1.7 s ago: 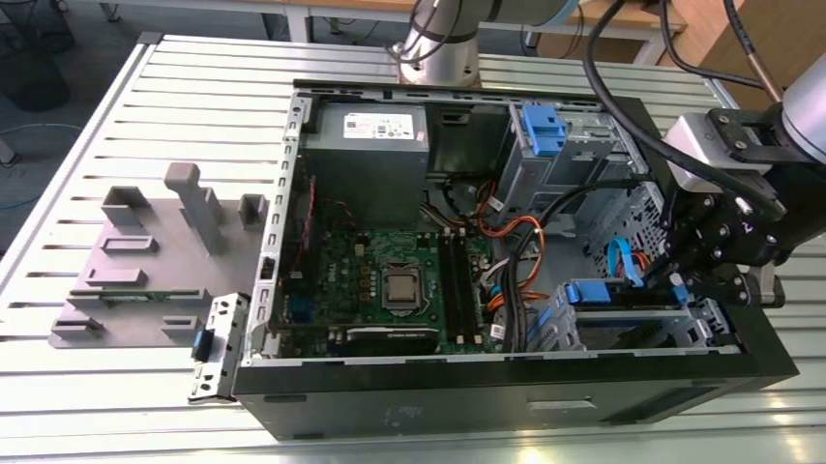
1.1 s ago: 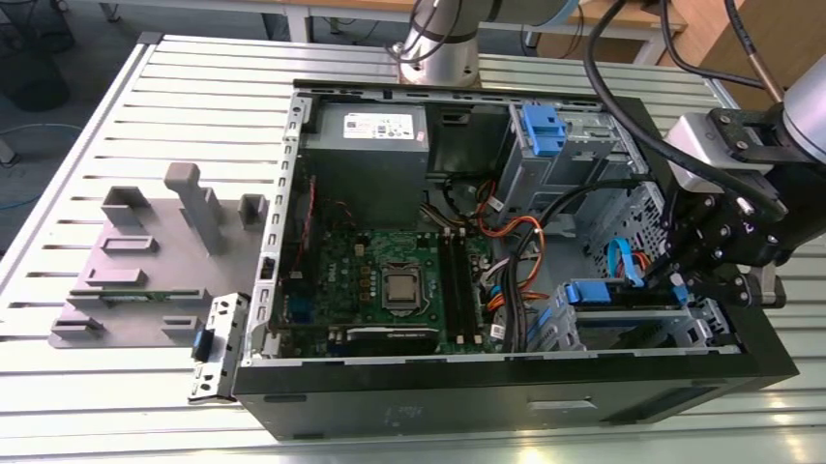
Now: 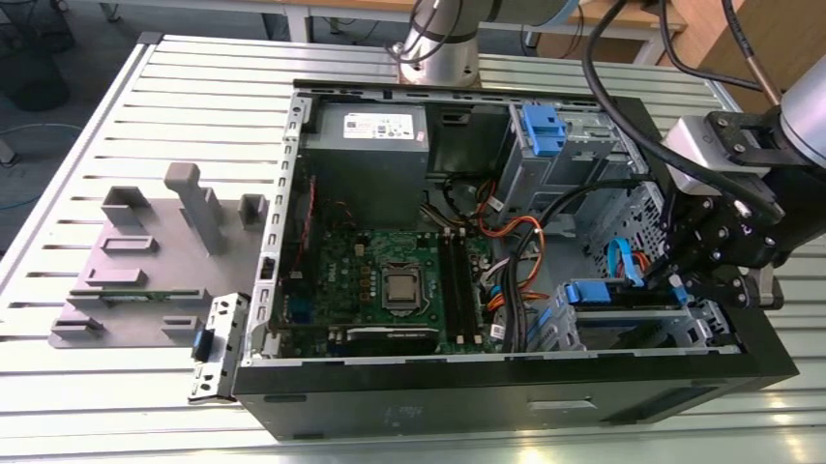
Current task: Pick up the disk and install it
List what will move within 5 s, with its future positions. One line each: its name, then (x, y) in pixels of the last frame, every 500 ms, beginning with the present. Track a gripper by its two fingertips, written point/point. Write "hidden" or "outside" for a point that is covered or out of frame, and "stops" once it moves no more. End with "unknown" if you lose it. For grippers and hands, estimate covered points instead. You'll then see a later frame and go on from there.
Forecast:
robot gripper: (643, 275)/(648, 282) (643, 275)/(648, 283) (642, 276)/(647, 284) (641, 276)/(647, 284) (641, 274)/(648, 285) (641, 271)/(648, 287) (642, 268)/(650, 288) (647, 263)/(655, 286) (651, 258)/(660, 283) (656, 253)/(665, 280) (660, 248)/(670, 278)

